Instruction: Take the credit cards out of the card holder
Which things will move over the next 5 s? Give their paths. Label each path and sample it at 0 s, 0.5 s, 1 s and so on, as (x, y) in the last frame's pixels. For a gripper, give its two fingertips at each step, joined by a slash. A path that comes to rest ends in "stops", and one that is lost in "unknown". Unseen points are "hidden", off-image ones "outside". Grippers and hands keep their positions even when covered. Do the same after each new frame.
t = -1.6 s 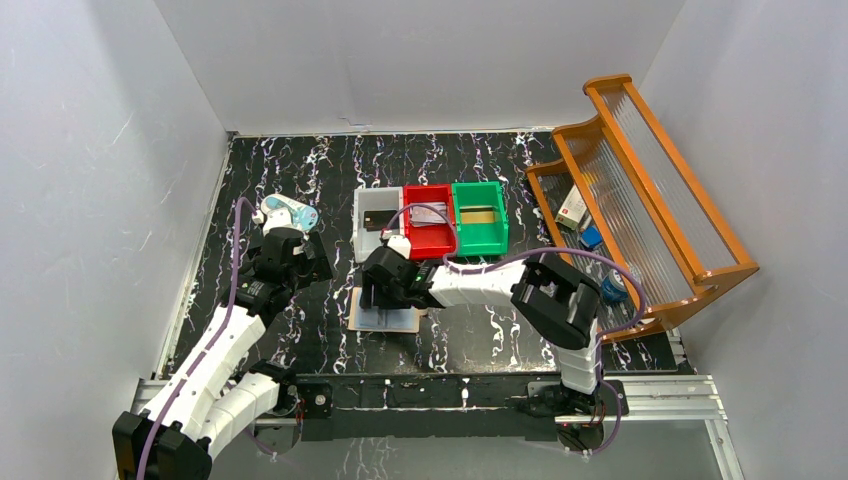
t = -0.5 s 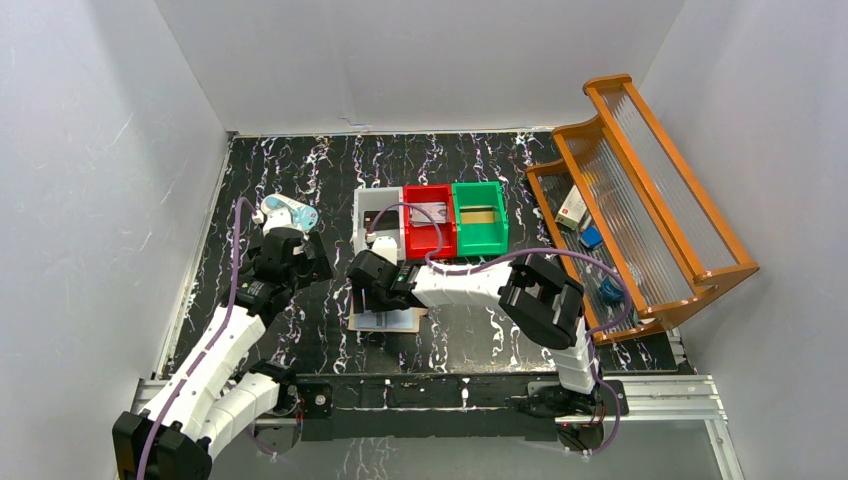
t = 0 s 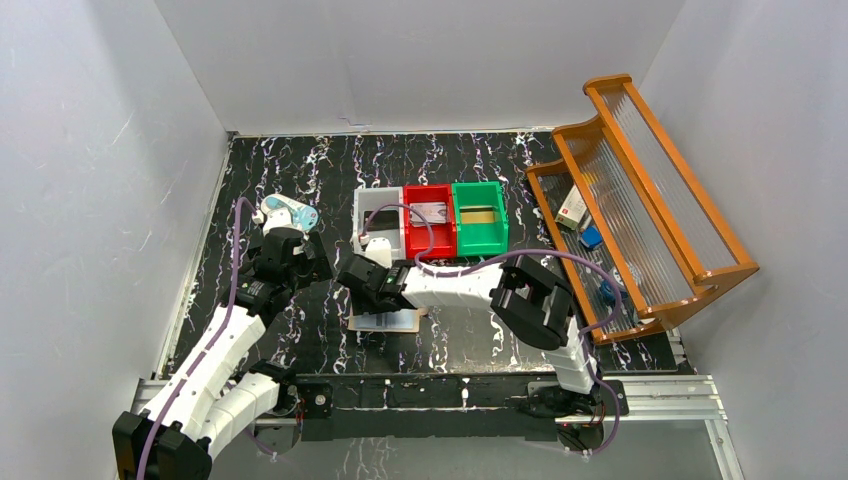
tan card holder with clear sleeves: (386, 310) (391, 314) (396, 317) (401, 320) (403, 320) stops
robot's left gripper: (282, 274)/(322, 263) (282, 274)/(322, 263) (333, 282)/(361, 277) (368, 316)/(382, 312) (374, 328)/(381, 326) (381, 325)/(382, 324) (378, 326)/(385, 324) (386, 325)/(388, 324) (382, 316)/(389, 315) (323, 303)/(346, 292) (316, 305)/(340, 293)
robot's right gripper: (362, 307)/(386, 303) (362, 306)/(385, 305) (368, 305)/(389, 306) (380, 311)/(402, 313) (382, 311)/(403, 313) (385, 310)/(405, 313) (392, 311)/(407, 314) (389, 309)/(409, 314) (398, 308)/(419, 314) (384, 309)/(411, 309) (383, 312)/(410, 311)

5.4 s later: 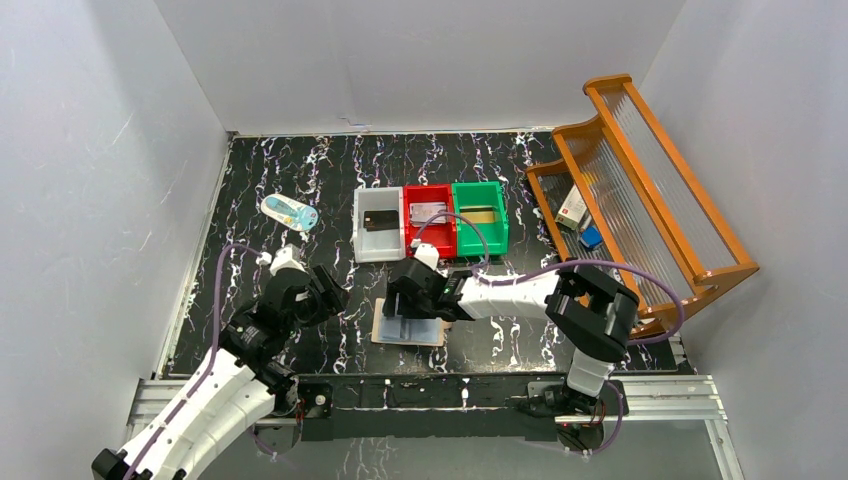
robot's left gripper: (325, 305)/(348, 294) (367, 326)/(380, 321) (378, 322)/(383, 320) (382, 322)/(383, 322) (386, 321)/(387, 321) (393, 322)/(397, 321) (414, 325)/(419, 325) (378, 310)/(396, 310) (380, 312)/(398, 313) (368, 325)/(386, 324) (377, 333)/(388, 332)
robot's right gripper: (384, 310)/(410, 312) (384, 307)/(407, 311) (384, 306)/(407, 311) (386, 306)/(407, 311) (387, 305)/(407, 311) (390, 307)/(413, 314) (419, 299)/(442, 310) (429, 310)/(447, 318) (420, 315)/(438, 321) (417, 317)/(433, 322) (411, 317)/(424, 320)

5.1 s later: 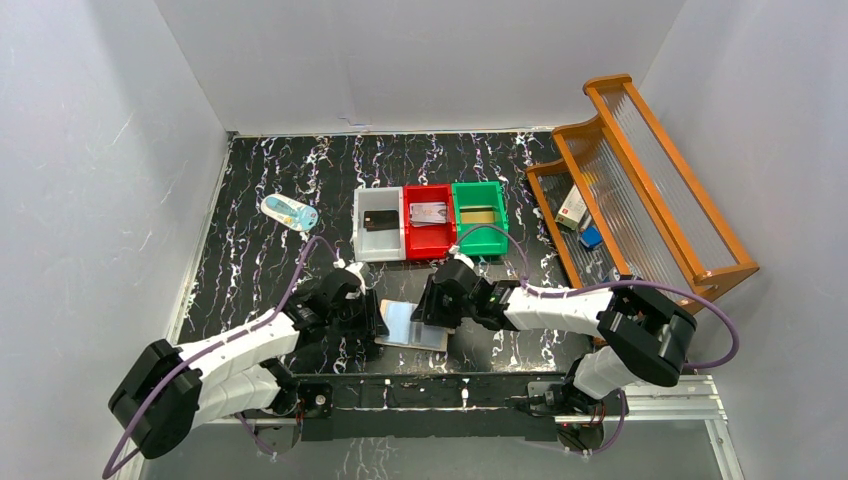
robot's right gripper: (412, 317)/(425, 320) (416, 310)/(439, 313) (416, 319)/(444, 318) (420, 320)/(443, 319) (415, 317)/(437, 315) (418, 319)/(444, 317) stops

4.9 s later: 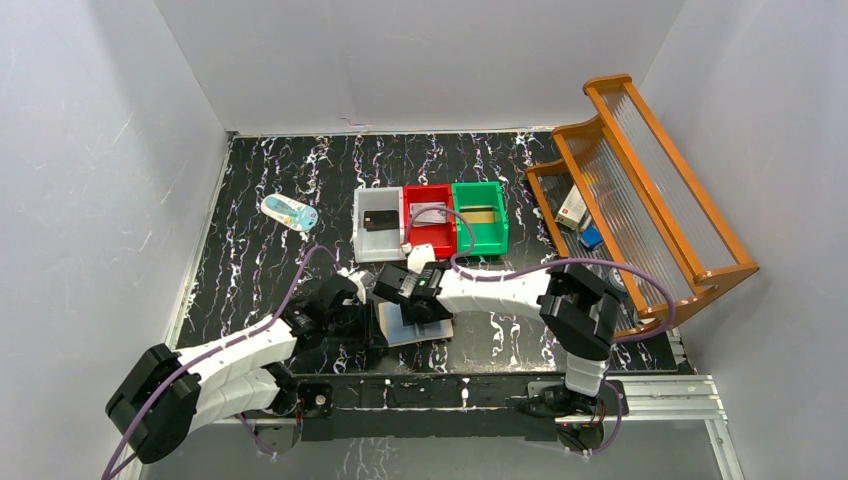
robot's left gripper: (383, 344)/(387, 344) (383, 344)/(387, 344) (383, 343)/(387, 343) (367, 328)/(374, 326) (364, 319)/(378, 316) (378, 314)/(388, 312) (388, 319)/(394, 318) (390, 327)/(395, 327) stops
robot's right gripper: (416, 318)/(439, 314) (410, 317)/(435, 312) (397, 320)/(423, 316) (370, 318)/(395, 316) (407, 308)/(425, 311) (404, 314)/(418, 318) (410, 318)/(417, 321) stops

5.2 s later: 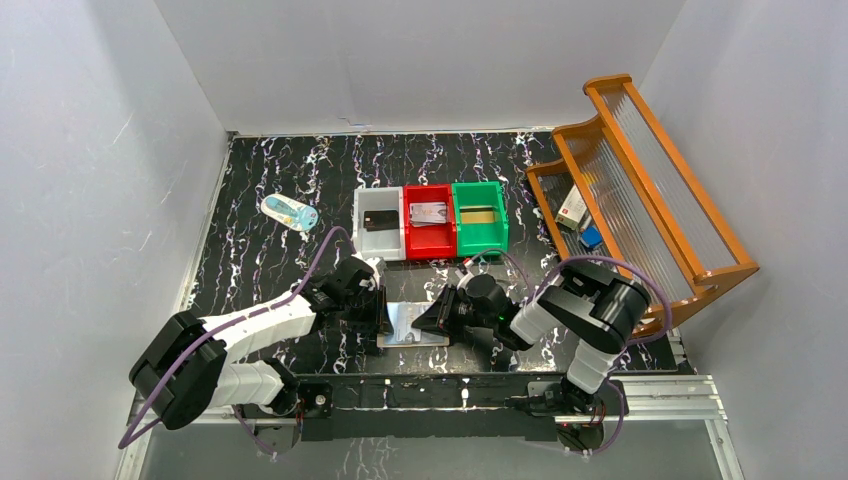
silver credit card: (412, 322) (415, 322) (430, 320) (436, 316) (436, 261) (433, 227) hidden hidden hidden hidden (429, 212)
robot's left gripper: (388, 331)/(393, 331) (387, 331)/(392, 331) (382, 331)/(389, 331) (375, 309)/(393, 310) (319, 281)/(359, 278) (309, 279)/(347, 273) (309, 278)/(348, 273) (311, 278)/(350, 274) (311, 278)/(350, 275) (312, 278)/(350, 275) (321, 278)/(358, 276)
robot's right gripper: (412, 323)/(414, 324) (415, 323)/(415, 323) (432, 318)/(432, 318) (436, 314)/(436, 314) (443, 256)/(443, 256) (425, 221)/(425, 221) (431, 211)/(431, 211) (433, 207)/(433, 207) (431, 210)/(432, 208) (426, 202)/(430, 192) (426, 233)/(447, 223)

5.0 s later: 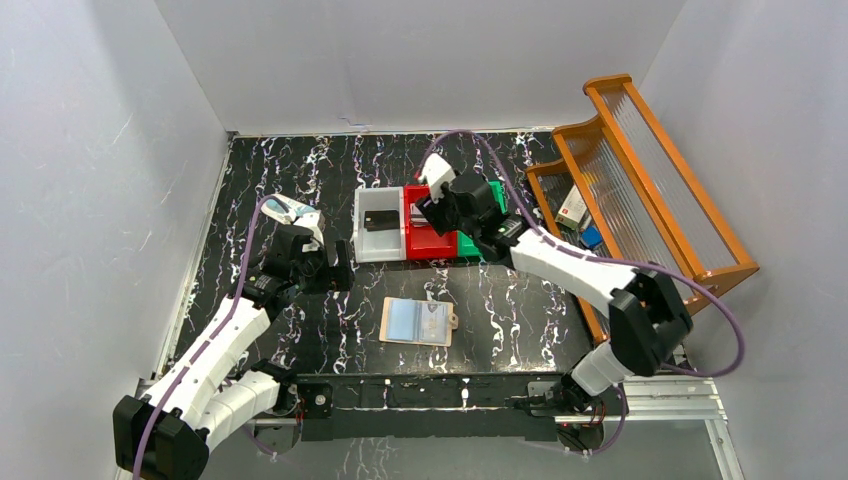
robot's left gripper: (315, 279)/(353, 276) (336, 280)/(370, 281) (372, 293)/(392, 291) (394, 312)/(411, 311) (402, 320)/(414, 318) (406, 324)/(416, 322) (414, 325)/(419, 323) (413, 327)/(415, 326) (408, 324)/(418, 322) (413, 320)/(422, 318) (413, 323)/(414, 323)
robot's right gripper: (429, 214)/(447, 197) (426, 295)/(441, 296) (424, 315)/(439, 318) stops

